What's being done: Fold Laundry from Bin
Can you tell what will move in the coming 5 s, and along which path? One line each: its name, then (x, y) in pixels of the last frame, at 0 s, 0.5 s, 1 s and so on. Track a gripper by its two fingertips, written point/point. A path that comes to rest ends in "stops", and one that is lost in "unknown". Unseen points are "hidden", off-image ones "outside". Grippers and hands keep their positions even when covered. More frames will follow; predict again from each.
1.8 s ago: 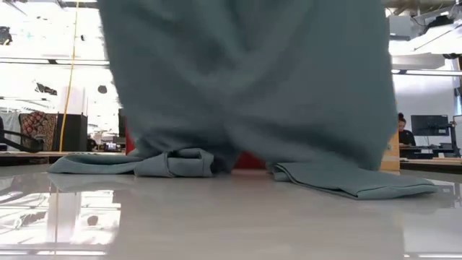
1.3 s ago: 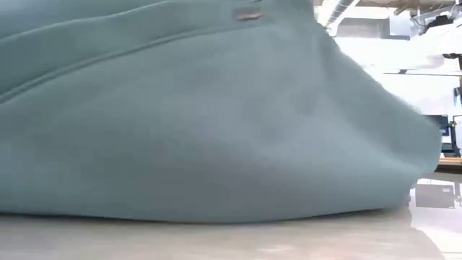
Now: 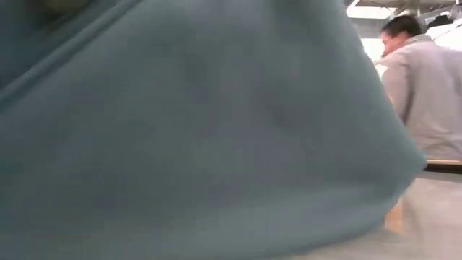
grey-green trousers: (191, 123) (195, 130) (195, 130) (205, 130) (209, 130) stops
robot's right gripper: outside outside (292, 155)/(291, 152) (297, 121)/(306, 121) (280, 166)/(291, 163) (288, 118)/(288, 118) (284, 96)/(295, 100) (261, 152)/(285, 156) (272, 154)/(273, 154) (301, 56)/(301, 56) outside

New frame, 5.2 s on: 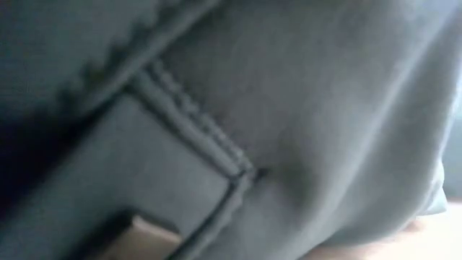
grey-green trousers: (213, 130) (213, 130) (210, 133) (209, 134) (206, 135) (188, 141) (180, 149) (180, 152) (179, 157) (177, 170) (177, 172)
robot's right gripper: (385, 12)/(388, 24) outside outside (304, 142)/(312, 141) (285, 200)/(294, 194) (349, 103)/(350, 103) (364, 51)/(364, 51) (391, 28)/(391, 28) (393, 37)/(398, 38) (360, 24)/(373, 33) (262, 36)/(267, 48)

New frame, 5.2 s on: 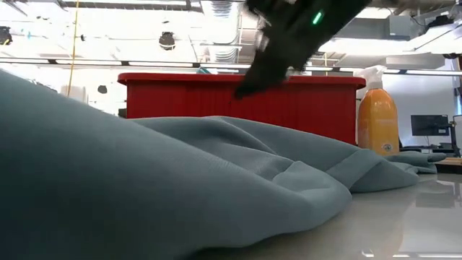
grey-green trousers: (177, 173) (177, 173) (177, 173) (175, 168) (173, 165) (173, 165) (173, 165) (172, 163) (169, 162) (165, 160) (165, 160)
robot's left gripper: outside outside (66, 66)/(42, 48) (147, 45)/(146, 33) (151, 49)/(154, 41) (134, 12)/(130, 3) (158, 46)/(160, 42) (156, 53)/(155, 52) (113, 32)/(113, 32) (38, 35)/(38, 35) (32, 34)/(32, 34)
robot's right gripper: (226, 112)/(233, 107) (190, 162)/(195, 150) (175, 116)/(176, 116) (157, 41)/(158, 41) (155, 38)/(155, 38) (163, 51)/(163, 51) (158, 46)/(159, 46) (155, 42)/(156, 42) (191, 96)/(199, 96) (153, 167)/(164, 160) (163, 173)/(165, 172)

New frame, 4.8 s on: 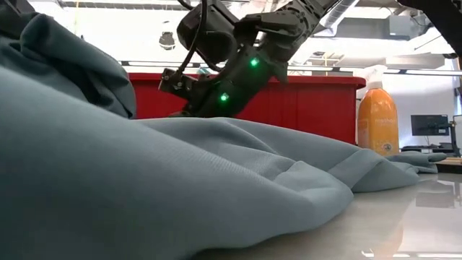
grey-green trousers: (165, 160) (165, 160) (168, 158) (172, 155) (175, 154) (173, 155) (174, 154) (177, 149) (177, 145) (180, 146) (180, 148)
robot's left gripper: (32, 35)/(32, 35) (23, 29)/(23, 29) (55, 31)/(55, 31) (41, 37)/(41, 37) (38, 30)/(38, 30) (33, 31)/(33, 31) (32, 35)/(32, 35) outside outside outside outside
robot's right gripper: (158, 171)/(167, 164) (211, 155)/(211, 154) (309, 82)/(309, 82) (377, 136)/(378, 136) (368, 95)/(372, 91) (271, 159)/(285, 155) (273, 147)/(273, 147) (340, 46)/(340, 46) (349, 88)/(349, 88) (408, 106)/(410, 108) outside

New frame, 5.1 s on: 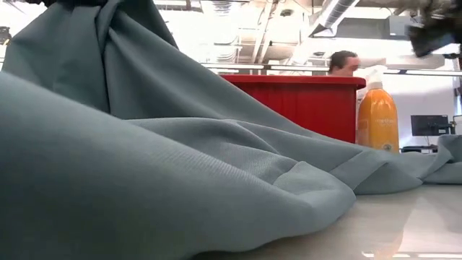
grey-green trousers: (180, 148) (180, 148) (180, 148) (180, 148) (185, 148) (189, 148) (192, 151) (193, 160) (192, 168) (199, 174) (209, 182)
robot's left gripper: outside outside (100, 2)/(100, 2) (99, 2)/(99, 2) (132, 13)/(132, 13) (160, 38)/(160, 38) (147, 30)/(145, 26) (115, 57)/(85, 26) (77, 145)/(66, 138) (100, 158)/(100, 159) (141, 94)/(139, 89)
robot's right gripper: outside (389, 154)/(409, 154) (391, 172)/(406, 173) (400, 153)/(401, 153) (355, 58)/(355, 58) (352, 22)/(352, 22) (357, 27)/(357, 27) (360, 26)/(360, 26) (359, 43)/(359, 43) (356, 61)/(357, 61) (364, 77)/(365, 76)

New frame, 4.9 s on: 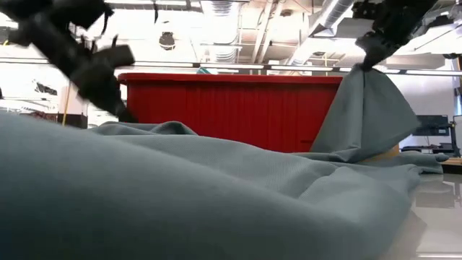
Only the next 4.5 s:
grey-green trousers: (209, 182) (209, 182) (218, 182) (212, 184) (209, 185) (209, 185) (228, 190) (228, 190) (222, 189) (217, 187)
robot's left gripper: (139, 115)/(139, 113) (106, 138)/(97, 133) (133, 177)/(129, 181) (162, 143)/(160, 143) (84, 130)/(68, 126) (89, 158)/(79, 163) (105, 172)/(97, 180) (114, 160)/(106, 166) (100, 162)/(92, 168) (114, 167)/(110, 174)
robot's right gripper: (363, 75)/(364, 75) (367, 86)/(369, 85) (350, 42)/(358, 42) outside (88, 22)/(107, 37) outside outside outside outside outside

